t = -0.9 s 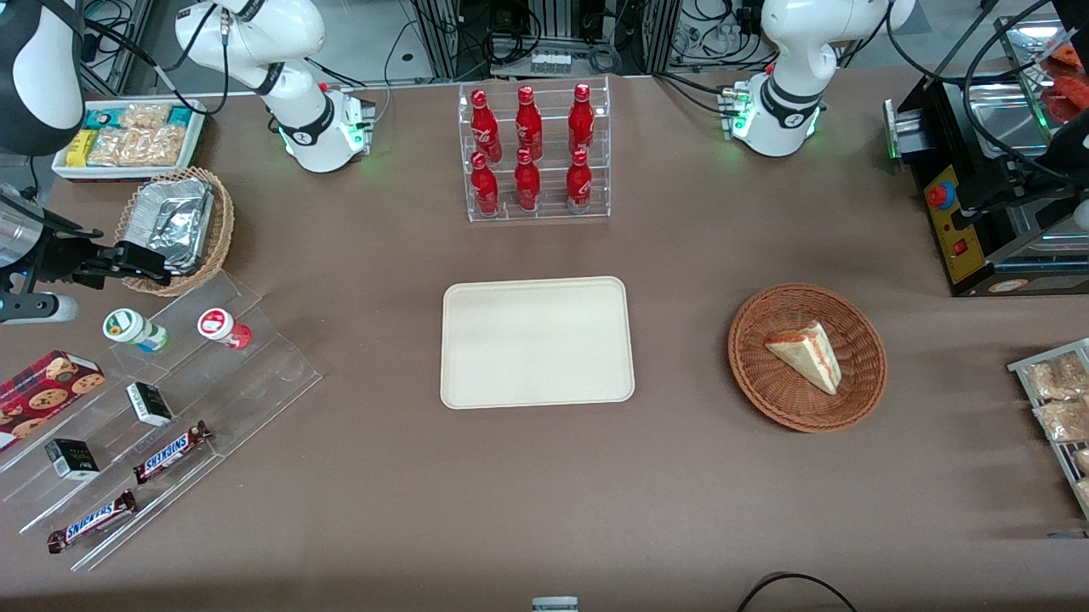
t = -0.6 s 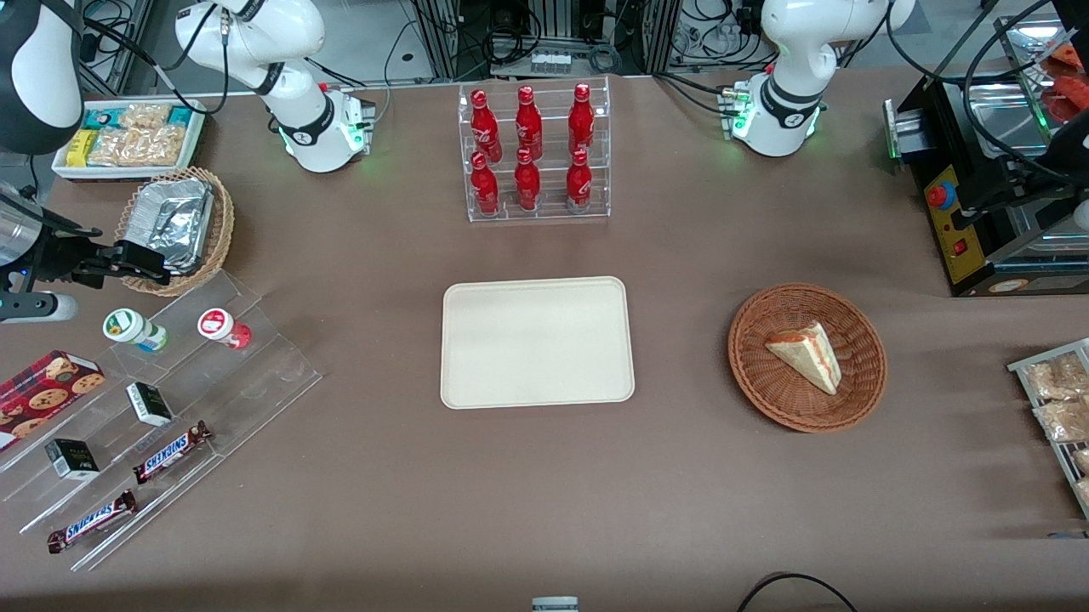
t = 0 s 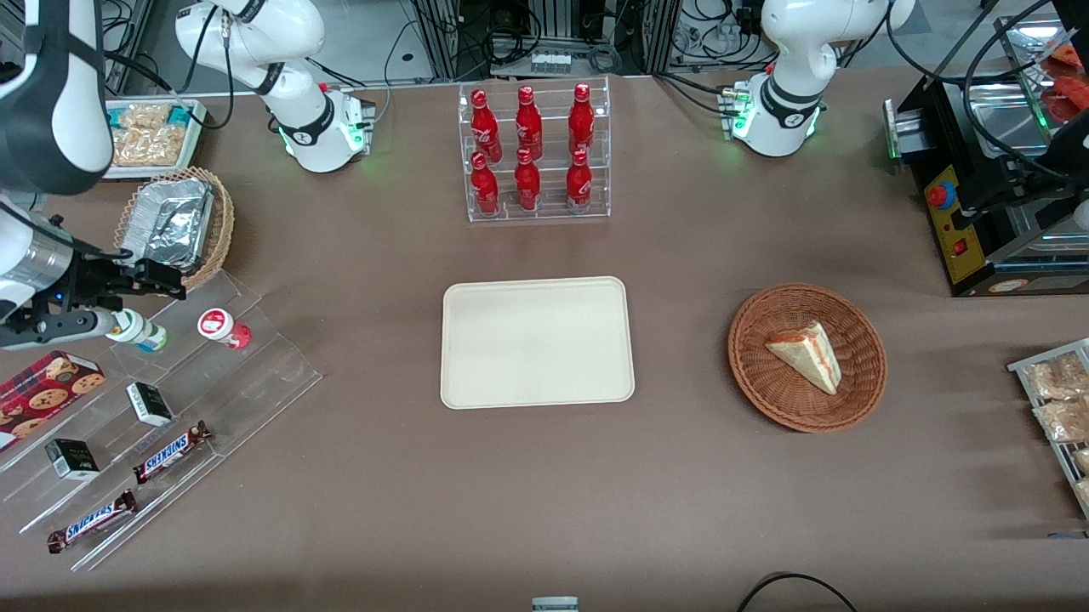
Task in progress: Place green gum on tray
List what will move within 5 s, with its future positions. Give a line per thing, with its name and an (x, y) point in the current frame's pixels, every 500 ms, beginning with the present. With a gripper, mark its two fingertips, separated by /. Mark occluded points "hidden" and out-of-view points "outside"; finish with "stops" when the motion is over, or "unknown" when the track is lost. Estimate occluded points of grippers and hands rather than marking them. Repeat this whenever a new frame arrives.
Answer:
green and white gum bottle: (134, 330) (134, 330) (134, 330) (134, 330) (134, 330) (134, 330) (134, 330) (137, 332) (205, 332) (329, 323) (402, 316)
gripper: (124, 307)/(182, 296) (96, 345)/(147, 313) (74, 342)/(122, 307) (85, 337)/(130, 304) (97, 337)/(143, 306) (104, 340)/(148, 311) (117, 337)/(145, 318) (110, 339)/(140, 319) (183, 339)/(213, 320) (309, 320)/(340, 307) (413, 313)/(444, 306)

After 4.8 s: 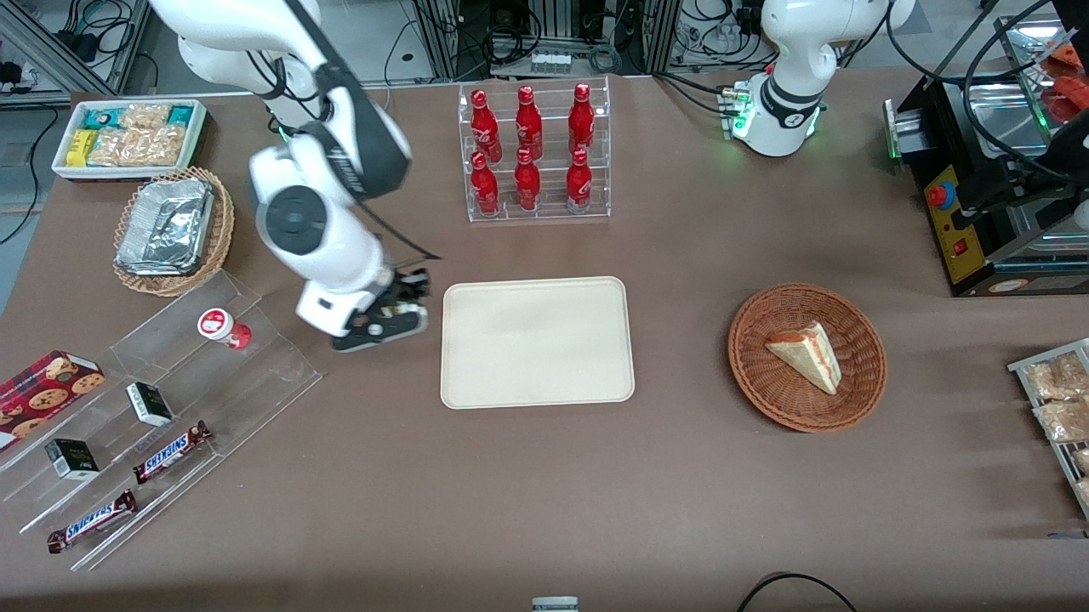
green and white gum bottle: (402, 316) hidden hidden hidden hidden hidden hidden (536, 343) stops
gripper: (386, 311)/(417, 302) (465, 323)/(495, 319) (508, 330)/(537, 329) (523, 333)/(551, 331) (525, 340)/(552, 337) (515, 339)/(559, 336) (516, 339)/(561, 335) (466, 318)/(516, 311) (387, 315)/(439, 302) (299, 332)/(353, 319) (210, 325)/(264, 317)

